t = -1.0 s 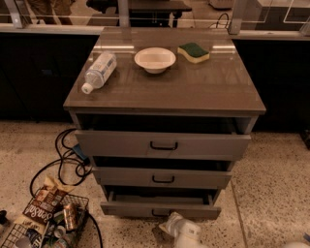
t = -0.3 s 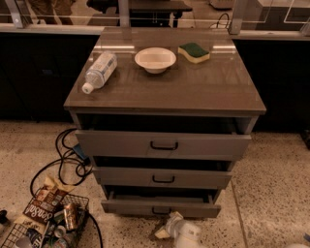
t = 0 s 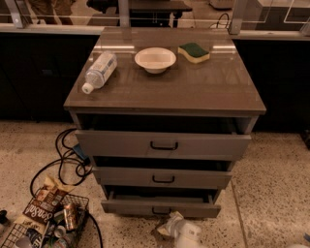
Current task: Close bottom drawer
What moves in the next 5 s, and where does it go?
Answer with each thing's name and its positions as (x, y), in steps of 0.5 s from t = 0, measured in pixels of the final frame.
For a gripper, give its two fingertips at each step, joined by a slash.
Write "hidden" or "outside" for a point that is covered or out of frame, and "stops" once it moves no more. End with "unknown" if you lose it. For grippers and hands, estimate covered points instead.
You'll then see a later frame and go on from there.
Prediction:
white robot gripper: (157, 230)/(175, 212) (161, 222)/(171, 213) (163, 217)/(170, 211) (163, 217)/(170, 211) (163, 217)/(170, 211) (163, 217)/(170, 211) (163, 217)/(170, 211) (163, 217)/(170, 211) (160, 220)/(172, 210) (157, 225)/(173, 209) (154, 231)/(175, 208)

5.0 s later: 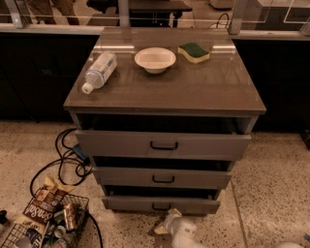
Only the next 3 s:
white robot gripper: (154, 231)/(175, 208) (159, 222)/(172, 209) (161, 218)/(170, 210) (162, 215)/(169, 210) stops

